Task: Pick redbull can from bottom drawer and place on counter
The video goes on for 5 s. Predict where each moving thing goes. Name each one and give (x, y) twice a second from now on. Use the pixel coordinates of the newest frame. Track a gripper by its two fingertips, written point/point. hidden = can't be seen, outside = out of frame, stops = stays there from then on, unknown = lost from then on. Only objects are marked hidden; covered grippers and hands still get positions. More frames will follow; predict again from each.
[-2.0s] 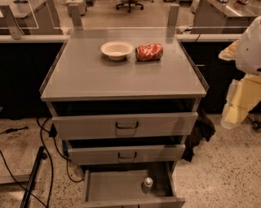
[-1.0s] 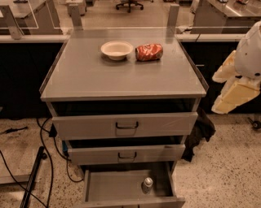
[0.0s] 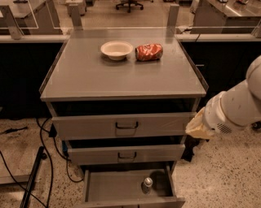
robot gripper with yellow fingers: (186, 132)/(187, 127) (185, 133)/(186, 128) (184, 141)/(185, 137) (175, 160)/(176, 156) (171, 168)/(172, 164) (168, 172)/(170, 169) (166, 177)/(167, 174) (162, 182)/(164, 178) (160, 184)/(161, 180) (157, 187)/(160, 179) (153, 193)/(160, 174)

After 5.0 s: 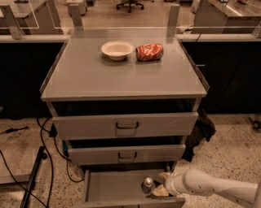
robot gripper with yellow fingers: (153, 193)/(160, 174) (150, 191)/(157, 174) (148, 191)/(155, 175) (145, 192)/(152, 176) (143, 194)/(150, 176) (142, 191)/(148, 179) (143, 191)/(148, 180) (142, 190)/(147, 179) (142, 190)/(146, 178) (142, 189)/(146, 176) (142, 189)/(146, 175)

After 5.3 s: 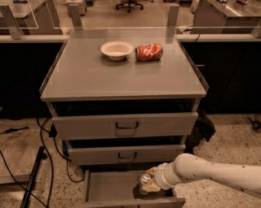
silver Red Bull can: (145, 184) (144, 179) (145, 165) (146, 153) (146, 148) (148, 125) (150, 113) (151, 107) (149, 98) (145, 78) (139, 64)
robot gripper with yellow fingers: (142, 188)/(146, 173) (142, 183)/(145, 167) (142, 169)/(145, 152) (143, 157)/(145, 140) (142, 152)/(145, 134) (144, 125)/(147, 110) (146, 112)/(149, 96) (147, 106)/(150, 90) (146, 96)/(148, 81) (141, 75)/(144, 60) (135, 61)/(138, 48)

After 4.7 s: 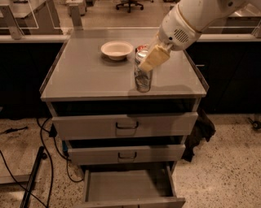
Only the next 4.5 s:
silver Red Bull can: (144, 71) (137, 61) (133, 57) (132, 60) (132, 63) (132, 65) (131, 71) stops
robot gripper with yellow fingers: (139, 67)/(143, 54) (132, 58)/(136, 45) (127, 52)/(130, 41) (126, 54)/(130, 44) (127, 56)/(130, 46) (127, 57)/(130, 48) (127, 64)/(130, 54) stops

